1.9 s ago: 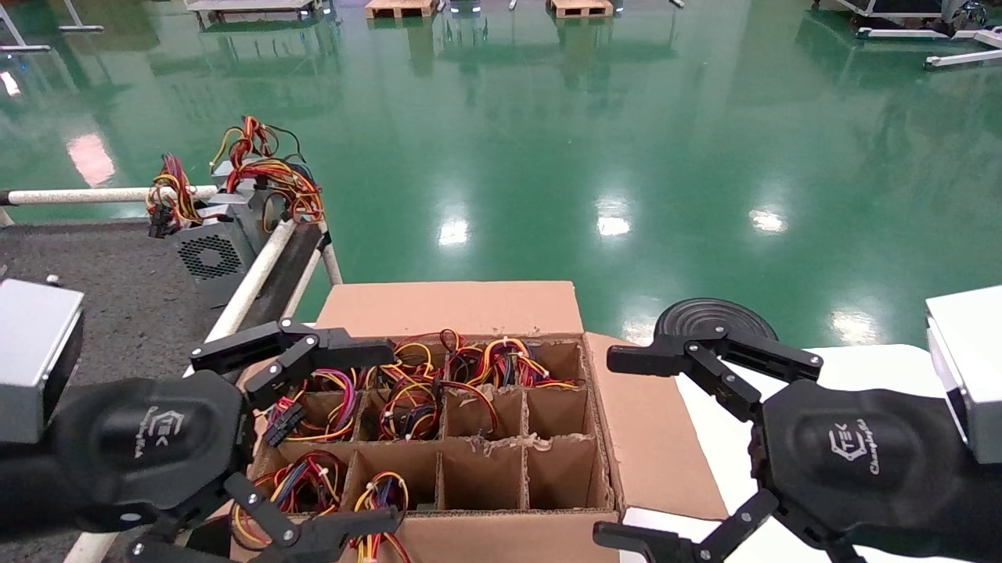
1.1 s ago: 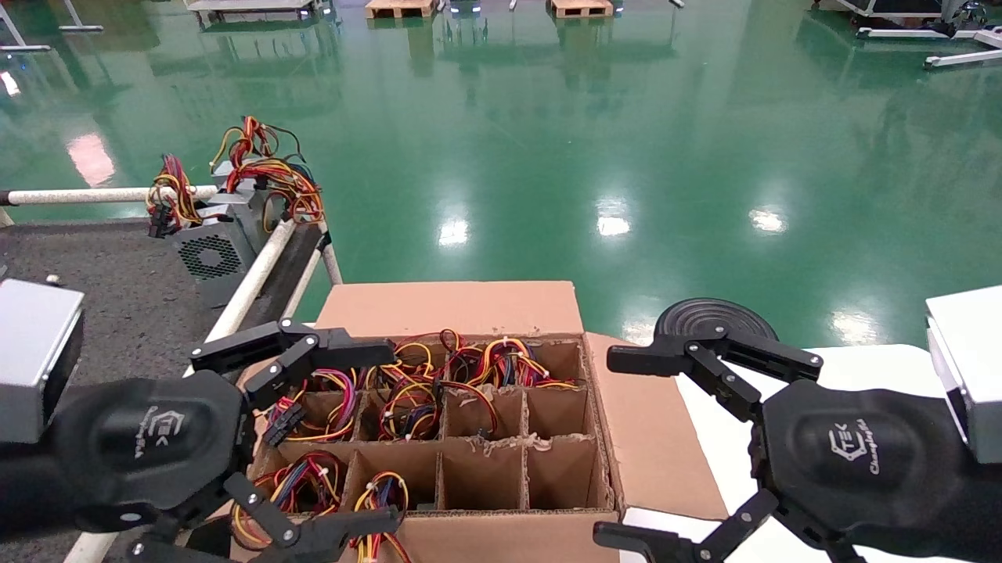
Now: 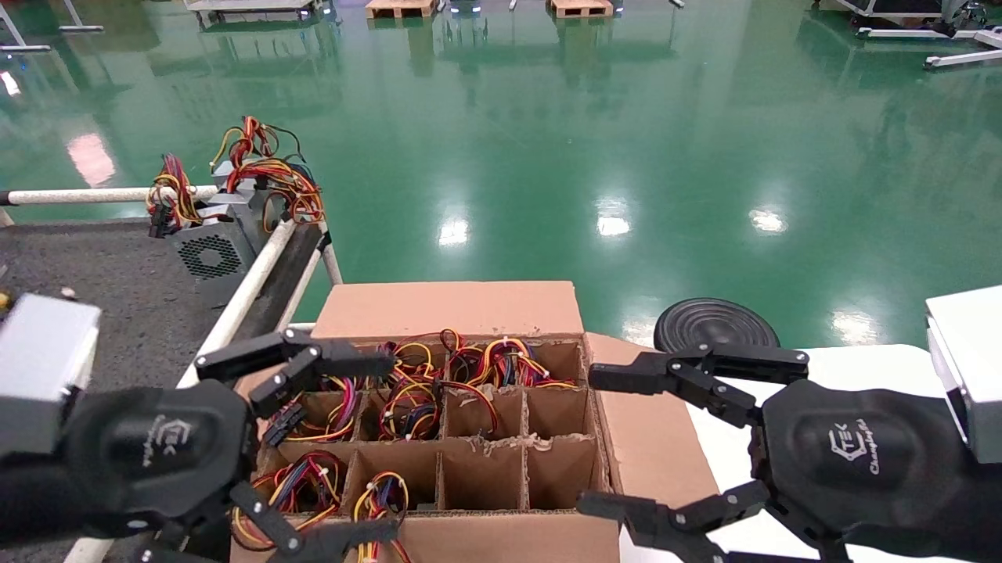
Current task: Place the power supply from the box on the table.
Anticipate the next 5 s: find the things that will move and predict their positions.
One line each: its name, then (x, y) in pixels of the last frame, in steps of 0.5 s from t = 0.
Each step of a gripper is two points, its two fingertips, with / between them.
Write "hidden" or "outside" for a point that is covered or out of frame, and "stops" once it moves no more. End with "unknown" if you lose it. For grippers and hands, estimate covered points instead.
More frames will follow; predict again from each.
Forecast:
robot's left gripper: (398, 524)/(396, 392) (394, 559)/(403, 441) (369, 552)/(399, 456) outside/(397, 480) outside/(398, 498) outside/(393, 508) outside/(391, 513) outside/(393, 516) outside/(395, 521) outside/(394, 523) outside/(393, 535)
robot's right gripper: (715, 551)/(713, 413) (696, 513)/(697, 436) (689, 484)/(690, 459) (688, 475)/(689, 467) stops

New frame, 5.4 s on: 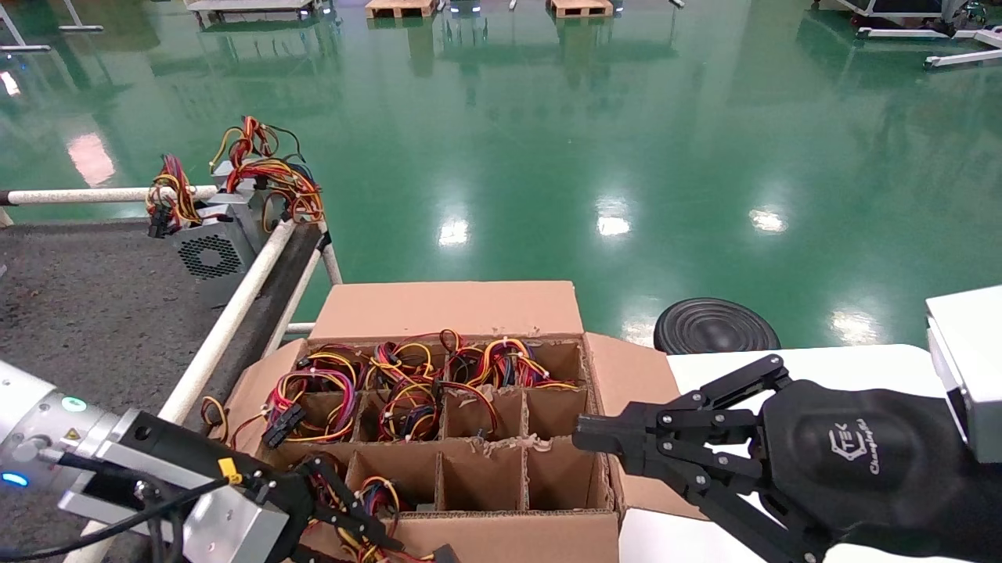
grey power supply with coloured cables: (387, 525) (387, 525) (392, 523) (403, 496) (409, 433) (416, 340) (347, 230) (276, 169) (170, 162) (106, 188) (79, 227)
robot's left gripper: outside/(387, 553) outside (381, 553)/(384, 546) (410, 430)/(413, 423) (423, 302)/(425, 295) (393, 158)/(394, 150) outside outside outside outside outside

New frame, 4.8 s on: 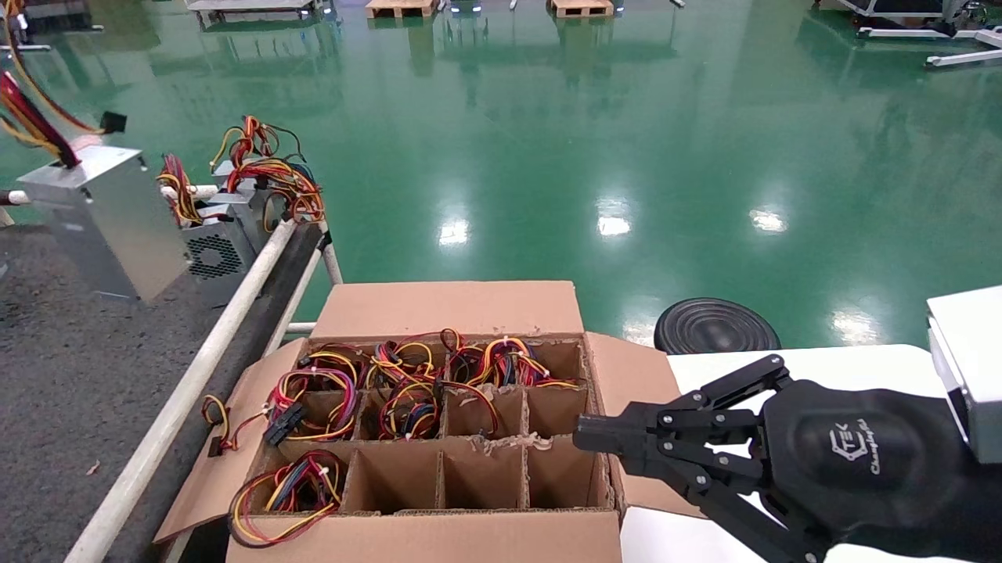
grey power supply with coloured cables: (103, 211) (44, 250) (47, 283) (51, 316) (48, 342) (43, 367) (30, 390) (14, 413) (3, 449) (3, 455) (3, 458)

